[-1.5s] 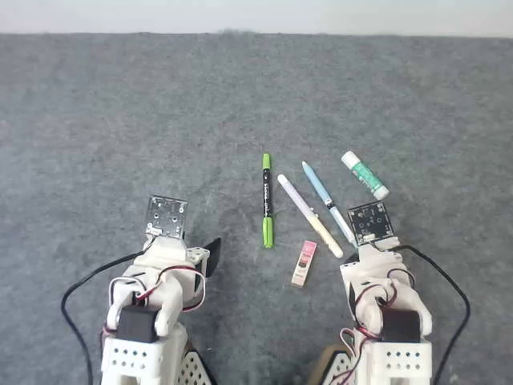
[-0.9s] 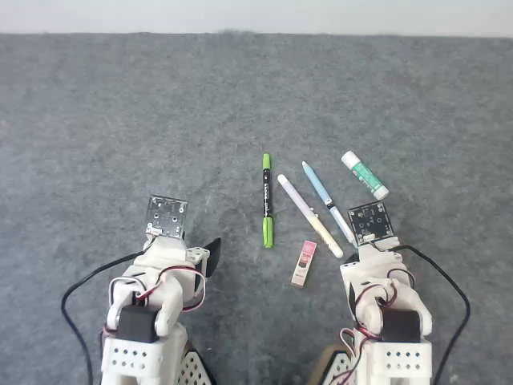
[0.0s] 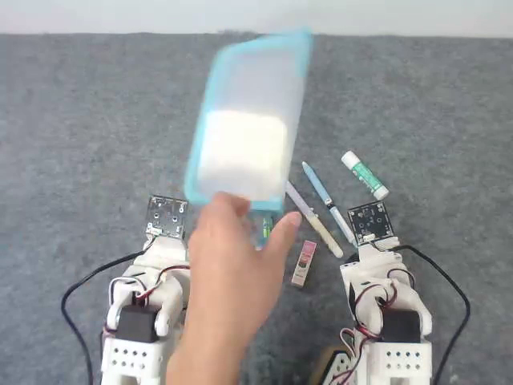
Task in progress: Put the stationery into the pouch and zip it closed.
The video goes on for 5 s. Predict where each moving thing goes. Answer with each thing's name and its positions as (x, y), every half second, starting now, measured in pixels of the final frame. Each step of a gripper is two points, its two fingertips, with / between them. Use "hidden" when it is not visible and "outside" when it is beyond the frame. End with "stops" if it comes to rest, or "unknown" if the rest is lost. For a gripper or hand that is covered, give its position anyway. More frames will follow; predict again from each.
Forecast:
blue mesh zipper pouch: (249, 123) (244, 129) (238, 135) stops
left gripper: (220, 238)/(217, 241) (220, 238)/(217, 241) (220, 238)/(217, 241) (220, 238)/(217, 241) (220, 238)/(217, 241) (220, 238)/(217, 241) (220, 238)/(217, 241) (220, 238)/(217, 241) (172, 231)/(169, 234) (127, 230)/(124, 233) (119, 232)/(116, 235)
right gripper: (353, 254)/(357, 253) (353, 254)/(357, 253) (353, 254)/(357, 253) (353, 254)/(357, 253) (353, 254)/(357, 253) (353, 254)/(357, 253) (353, 254)/(357, 253) (353, 254)/(357, 253) (343, 256)/(347, 254) (339, 253)/(345, 249) (305, 238)/(315, 231)

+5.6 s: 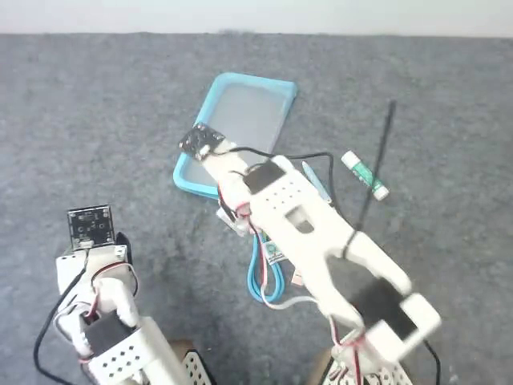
blue mesh zipper pouch: (236, 138) (236, 138) (236, 139) (237, 142) (240, 139) (252, 132) (257, 145) (256, 148) (245, 139) (224, 151) (222, 174)
left gripper: (120, 232)/(117, 235) (127, 230)/(123, 233) (126, 230)/(123, 233) (126, 230)/(123, 233) (127, 230)/(124, 233) (135, 224)/(132, 228) (171, 204)/(168, 208) (215, 177)/(212, 181) (236, 194)/(233, 198) (223, 191)/(219, 195) (186, 179)/(183, 183)
right gripper: (235, 215)/(252, 201) (240, 225)/(261, 212) (244, 228)/(260, 219) (250, 229)/(258, 223) (269, 215)/(276, 210) (303, 184)/(310, 180) (310, 203)/(316, 199) (305, 207)/(311, 203) (286, 194)/(293, 190) (266, 213)/(272, 209) (277, 228)/(283, 224)

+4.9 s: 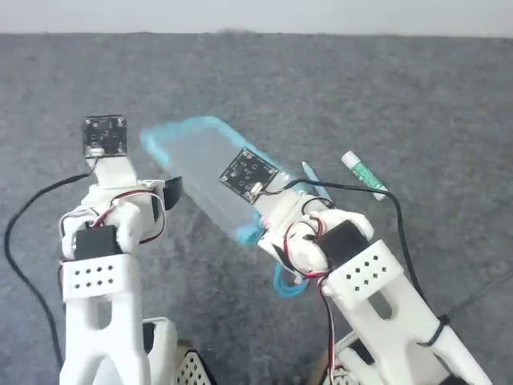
blue mesh zipper pouch: (221, 176) (224, 166) (222, 161) (217, 159) (207, 151) (195, 157) (195, 159) (196, 159) (196, 159) (196, 159) (209, 151)
left gripper: (182, 176)/(179, 180) (210, 194)/(207, 198) (227, 203)/(224, 206) (237, 206)/(234, 209) (222, 190)/(219, 194) (206, 184)/(203, 187) (170, 172)/(167, 175) (121, 159)/(117, 162) (117, 159)/(114, 162) (121, 159)/(117, 162) (147, 169)/(144, 172)
right gripper: (278, 231)/(285, 227) (270, 208)/(276, 204) (263, 200)/(269, 196) (257, 201)/(263, 196) (264, 213)/(271, 208) (263, 231)/(284, 217) (247, 242)/(270, 224) (220, 241)/(240, 223) (218, 241)/(234, 227) (222, 239)/(229, 232) (251, 215)/(258, 210)

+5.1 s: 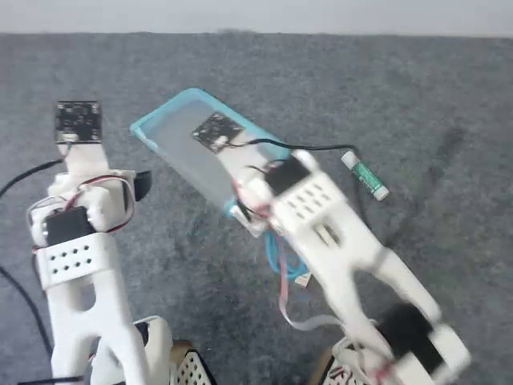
blue mesh zipper pouch: (211, 150) (231, 160) (220, 161) (218, 155) (235, 147) (280, 169) (292, 170) (310, 175) (306, 183) (252, 171) (210, 160)
green and white glue stick: (366, 176) (366, 176) (366, 176) (366, 176) (366, 176) (369, 179) (371, 178) (379, 181) stops
left gripper: (151, 170)/(147, 173) (208, 195)/(205, 198) (242, 218)/(239, 221) (238, 204)/(235, 207) (228, 197)/(224, 199) (211, 190)/(208, 192) (229, 199)/(226, 201) (256, 198)/(253, 202) (240, 187)/(247, 201) (186, 172)/(201, 191) (149, 172)/(164, 188)
right gripper: (256, 212)/(262, 207) (278, 217)/(285, 213) (270, 224)/(277, 219) (271, 230)/(277, 226) (281, 229)/(287, 224) (288, 229)/(293, 223) (265, 248)/(272, 243) (269, 273)/(276, 268) (270, 282)/(277, 276) (276, 269)/(282, 263) (280, 253)/(289, 246)

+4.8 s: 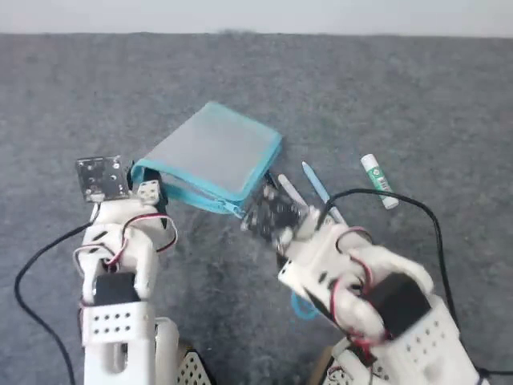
blue mesh zipper pouch: (210, 158) (210, 162) (224, 166) (224, 168) (224, 169) (224, 170) (224, 170) (230, 170) (246, 169) (259, 168) (256, 167)
green and white glue stick: (380, 181) (380, 181) hidden hidden hidden (380, 181) (377, 182) (354, 194) (305, 219) (267, 231) (273, 195)
left gripper: (146, 166)/(163, 183) (153, 180)/(167, 197) (176, 196)/(184, 208) (174, 196)/(183, 208) (173, 196)/(183, 208) (172, 197)/(182, 208) (172, 197)/(182, 208) (179, 196)/(188, 207) (195, 194)/(204, 205) (208, 193)/(218, 204) (216, 195)/(224, 206)
right gripper: (281, 255)/(288, 249) (278, 251)/(291, 241) (350, 217)/(374, 201) (359, 206)/(382, 192) (368, 196)/(389, 184) (374, 188)/(391, 180) (373, 188)/(386, 182) (352, 202)/(364, 194) (308, 230)/(318, 220) (273, 243)/(281, 232) (277, 205)/(284, 194)

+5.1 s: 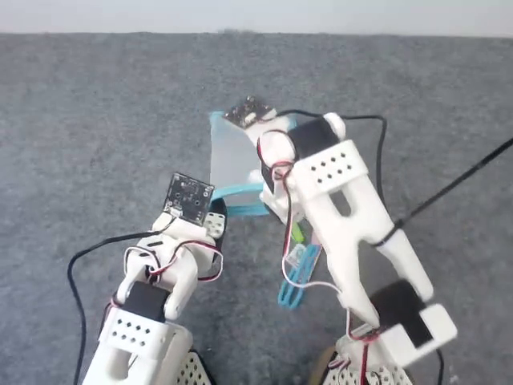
blue mesh zipper pouch: (255, 166) (239, 160) (243, 161) (232, 162) (218, 162) (218, 162) (218, 162) (220, 162) (222, 161) (222, 161) (244, 161)
green and white glue stick: (275, 188) (265, 180) (253, 160) (246, 149) (240, 140) (240, 140) (240, 140) (242, 139) (243, 138) (243, 138) hidden
light blue pen: hidden (330, 205) hidden hidden (330, 205) (330, 205) (338, 206) (307, 227) (275, 247) (270, 223) (265, 188)
left gripper: (218, 196)/(225, 206) (219, 196)/(226, 206) (207, 193)/(214, 204) (188, 191)/(197, 203) (167, 190)/(179, 202) (167, 190)/(179, 202) (167, 190)/(179, 202) (170, 190)/(182, 202) (174, 189)/(185, 201) (174, 189)/(185, 201) (210, 197)/(218, 207)
right gripper: (278, 197)/(285, 187) (267, 190)/(277, 178) (280, 189)/(297, 175) (305, 204)/(323, 190) (332, 222)/(352, 209) (333, 225)/(348, 217) (345, 225)/(353, 220) (319, 243)/(324, 237) (292, 261)/(296, 253) (282, 238)/(288, 232) (275, 200)/(281, 192)

